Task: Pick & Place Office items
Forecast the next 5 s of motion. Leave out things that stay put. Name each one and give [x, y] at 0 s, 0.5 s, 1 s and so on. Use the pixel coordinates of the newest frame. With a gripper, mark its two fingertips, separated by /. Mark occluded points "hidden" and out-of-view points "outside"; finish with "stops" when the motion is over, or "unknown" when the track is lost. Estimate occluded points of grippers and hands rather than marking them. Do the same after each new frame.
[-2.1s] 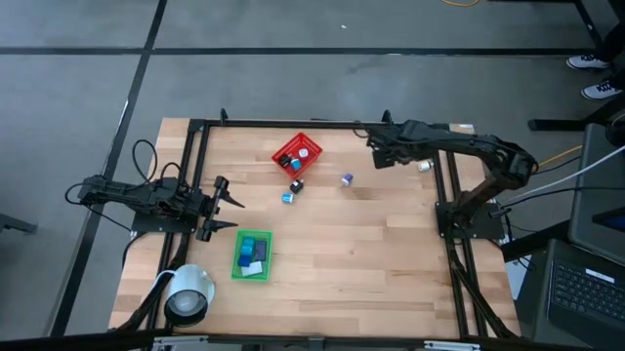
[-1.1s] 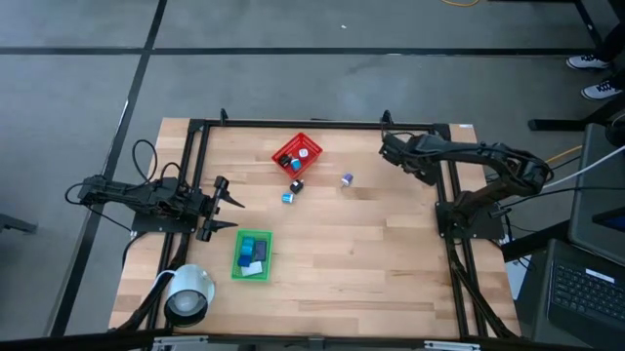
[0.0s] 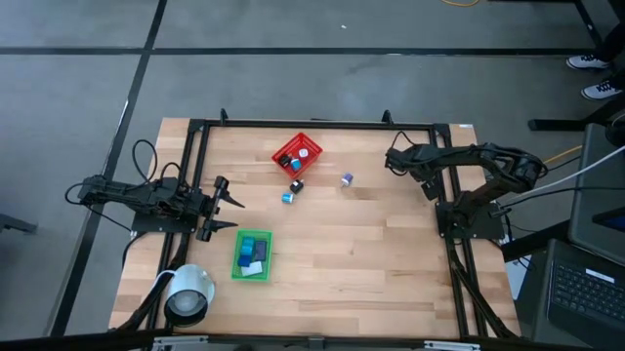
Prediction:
robot's right gripper: [422, 167]/[429, 180] [415, 156]/[422, 170] [414, 159]/[423, 171] [417, 164]/[427, 175] [423, 156]/[434, 166] [422, 158]/[433, 169] [425, 160]/[431, 165] [398, 148]/[402, 152] [354, 136]/[359, 140] [297, 137]/[303, 137] [291, 144]/[298, 143]

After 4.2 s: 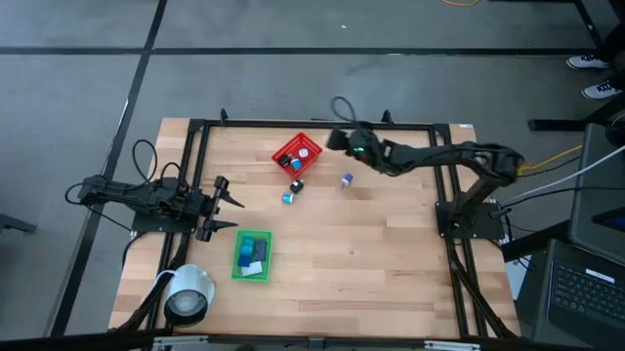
robot's right gripper: [334, 134]/[339, 136] [295, 142]/[301, 142] [288, 145]/[299, 143] [284, 156]/[297, 153] [321, 179]/[334, 179] [325, 180]/[338, 185] [335, 181]/[347, 187] [333, 173]/[348, 183] [340, 177]/[353, 186] stops

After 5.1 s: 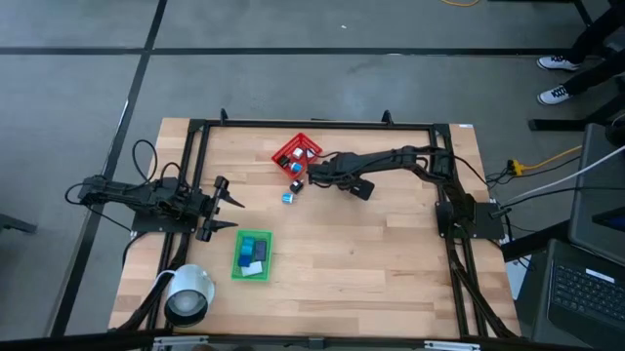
robot's right gripper: [342, 178]/[353, 184] [344, 174]/[355, 180] [344, 177]/[353, 181] [339, 175]/[346, 179] [311, 147]/[318, 150] [298, 146]/[306, 149] [289, 141]/[302, 144] [251, 176]/[261, 168] [274, 197]/[283, 189] [288, 201]/[293, 190] [291, 203]/[293, 191]

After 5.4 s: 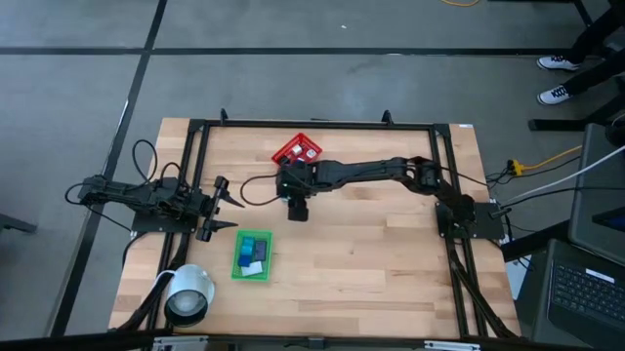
blue thread spool: [287, 197] [287, 197] [286, 197] [283, 196] [282, 197] [280, 196] [273, 197] [274, 188] [292, 171] [292, 171] hidden
robot's right gripper: [289, 202]/[291, 190] [289, 199]/[290, 188] [289, 203]/[290, 191] [283, 204]/[286, 193] [286, 205]/[289, 195] [282, 205]/[286, 194] [279, 208]/[281, 201] [263, 187]/[266, 179] [282, 154]/[287, 148] [281, 161]/[294, 148] [292, 186]/[304, 172]

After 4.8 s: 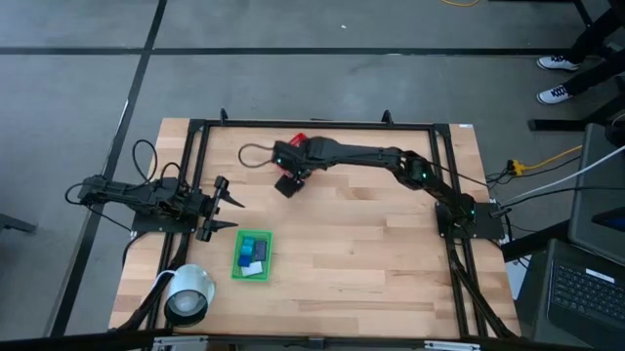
black thread spool: [297, 184] hidden hidden hidden hidden hidden hidden hidden hidden [292, 152] [292, 152]
robot's right gripper: [288, 180]/[300, 166] [292, 187]/[305, 174] [293, 192]/[308, 179] [290, 190]/[302, 178] [290, 191]/[301, 180] [274, 209]/[284, 199] [269, 189]/[279, 178] [285, 150]/[297, 142] [283, 151]/[298, 139] [248, 191]/[253, 168] [271, 218]/[270, 192]

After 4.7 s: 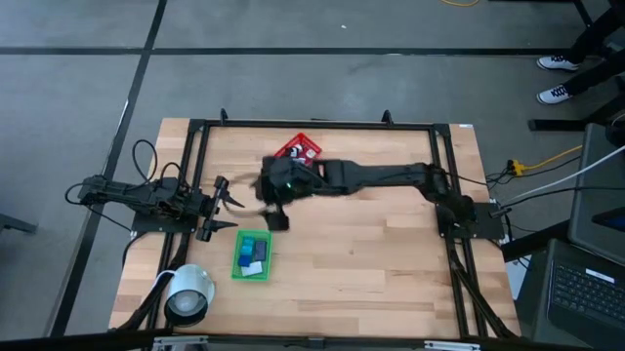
robot's right gripper: [250, 209]/[250, 183] [303, 216]/[303, 190] [382, 215]/[381, 190] [390, 224]/[386, 199] [399, 225]/[396, 200] [404, 242]/[394, 218] [399, 235]/[392, 212] stops

